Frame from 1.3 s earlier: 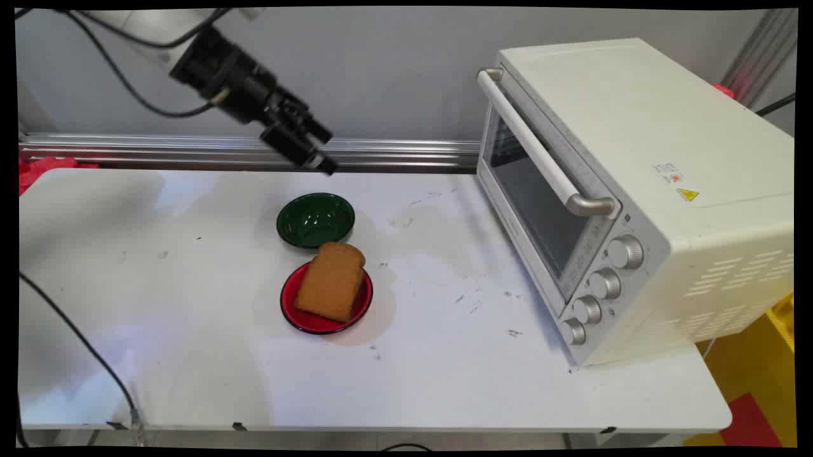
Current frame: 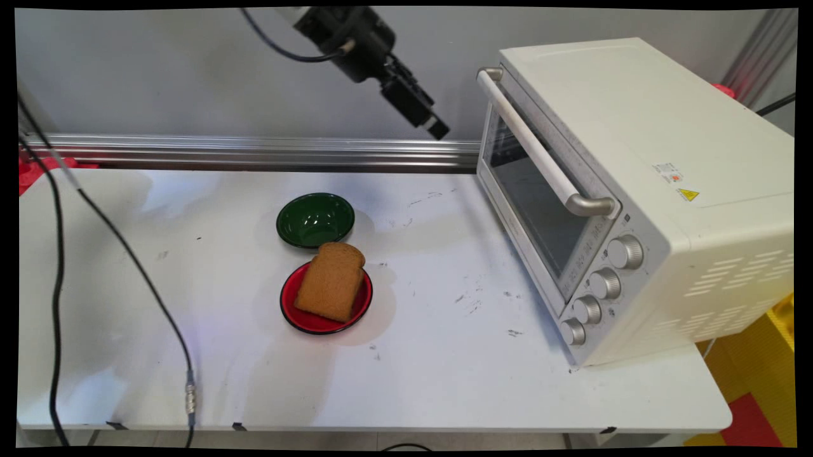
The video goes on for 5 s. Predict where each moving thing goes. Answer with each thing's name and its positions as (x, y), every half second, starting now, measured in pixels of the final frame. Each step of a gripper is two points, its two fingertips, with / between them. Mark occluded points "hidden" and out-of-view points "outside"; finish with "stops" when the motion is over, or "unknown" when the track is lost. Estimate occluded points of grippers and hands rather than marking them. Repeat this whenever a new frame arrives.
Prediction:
oven door with handle: (539, 182) (539, 182) (539, 182) (539, 182) (539, 182) (536, 182) (527, 186) (506, 195) (488, 205) (478, 212) (470, 218)
black robot gripper: (443, 136)/(433, 108) (495, 117)/(484, 97) (522, 108)/(513, 92) (533, 112)/(524, 98) (541, 119)/(531, 106) (538, 128)/(529, 116) (520, 142)/(513, 129) (481, 163)/(475, 150) (448, 180)/(443, 167) (433, 192)/(427, 179) (423, 204)/(417, 190)

